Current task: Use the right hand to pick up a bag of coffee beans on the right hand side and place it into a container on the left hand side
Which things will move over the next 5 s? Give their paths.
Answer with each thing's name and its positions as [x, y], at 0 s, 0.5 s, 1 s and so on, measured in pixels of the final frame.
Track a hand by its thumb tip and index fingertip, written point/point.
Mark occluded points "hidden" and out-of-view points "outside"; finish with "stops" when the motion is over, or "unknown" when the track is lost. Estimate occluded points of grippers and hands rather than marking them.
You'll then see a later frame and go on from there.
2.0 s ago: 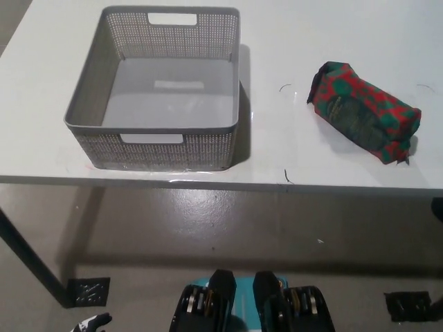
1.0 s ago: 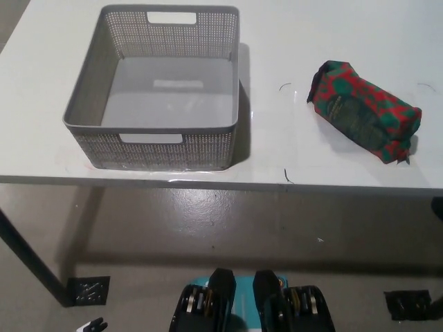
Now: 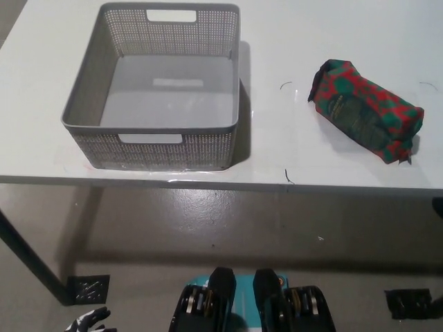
red and green coffee bag: [365, 112] [365, 112] [365, 112] [364, 112] [361, 113] [358, 118] [356, 122] [356, 122] [366, 113] [372, 71] [328, 18]
right hand: outside outside [417, 111]/[414, 68] [390, 123]/[389, 86] [372, 132]/[374, 97] [370, 133]/[364, 109] [369, 133]/[361, 113] [370, 133]/[363, 113] [386, 111]/[382, 95] [389, 54]/[394, 36] [371, 6]/[379, 0]
left hand: [78, 322]/[110, 312] [80, 322]/[112, 313] [84, 323]/[118, 315] [91, 327]/[123, 318] [96, 331]/[127, 321] [96, 331]/[127, 324] [93, 331]/[124, 324] [96, 331]/[125, 328] [93, 331]/[120, 326] [93, 331]/[120, 329] outside

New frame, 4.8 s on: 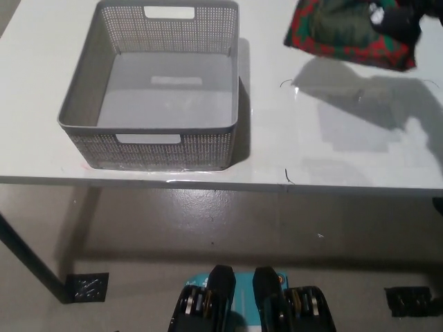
red and green coffee bag: [354, 28] [291, 3] [224, 23] [178, 44] [214, 66] [216, 68] [219, 79] [220, 86] stops
right hand: [371, 6]/[379, 0] outside outside [193, 14]/[206, 4] [226, 41]/[231, 21] [230, 40]/[233, 22] [261, 46]/[258, 24] [298, 29]/[293, 15] [356, 6]/[357, 0] [419, 51]/[420, 18] [412, 158]/[424, 109]
left hand: outside outside outside outside [144, 325]/[170, 317] [153, 313]/[181, 317] [154, 309]/[181, 316] [149, 310]/[178, 318] [138, 317]/[170, 323] [134, 316]/[164, 319] [134, 306]/[161, 307]

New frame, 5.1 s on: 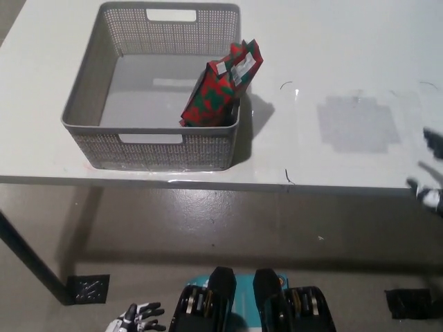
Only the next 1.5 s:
right hand: [408, 181]/[424, 129] [406, 277]/[432, 225] [423, 302]/[442, 259] [429, 316]/[442, 280]
left hand: [134, 304]/[161, 304] [100, 297]/[128, 292] [105, 298]/[135, 294] [102, 304]/[138, 296]

